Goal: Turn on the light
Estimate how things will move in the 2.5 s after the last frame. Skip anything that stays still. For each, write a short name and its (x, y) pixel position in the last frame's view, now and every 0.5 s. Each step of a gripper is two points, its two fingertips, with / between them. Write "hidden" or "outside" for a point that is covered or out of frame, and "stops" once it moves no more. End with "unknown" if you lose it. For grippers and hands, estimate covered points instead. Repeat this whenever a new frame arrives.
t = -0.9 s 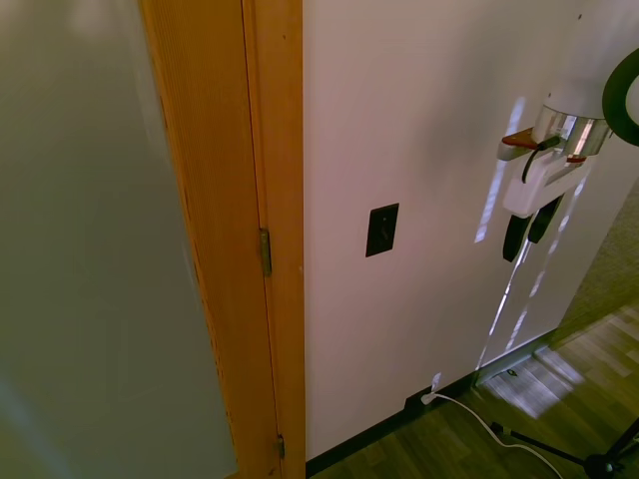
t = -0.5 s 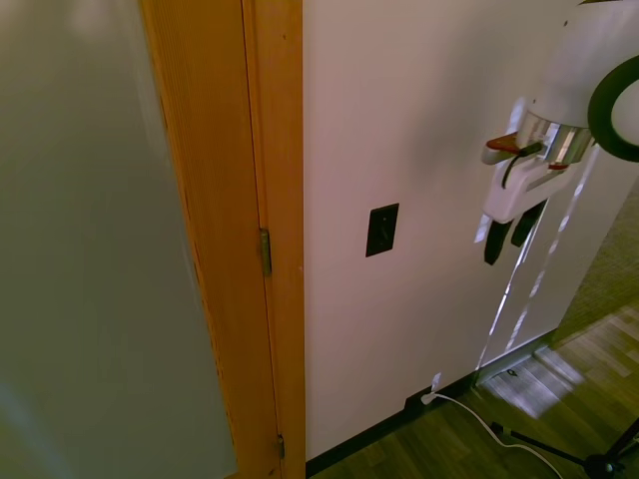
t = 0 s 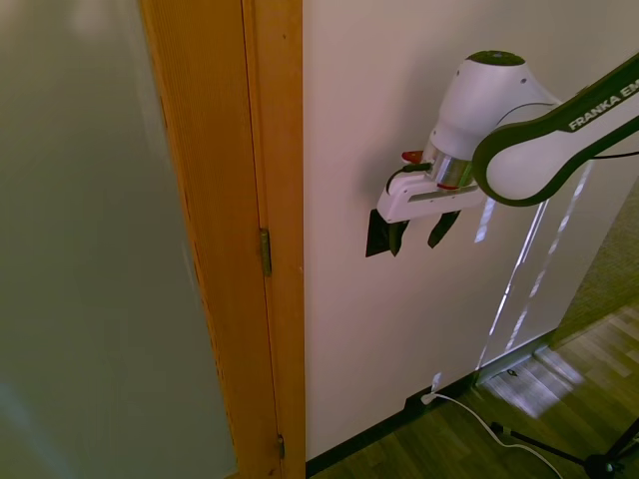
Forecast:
robot gripper: (394, 256)/(431, 247) (375, 249)/(412, 242) (379, 243)/(402, 238) (384, 246)/(392, 243) (384, 243)/(390, 240) (384, 234)/(390, 232)

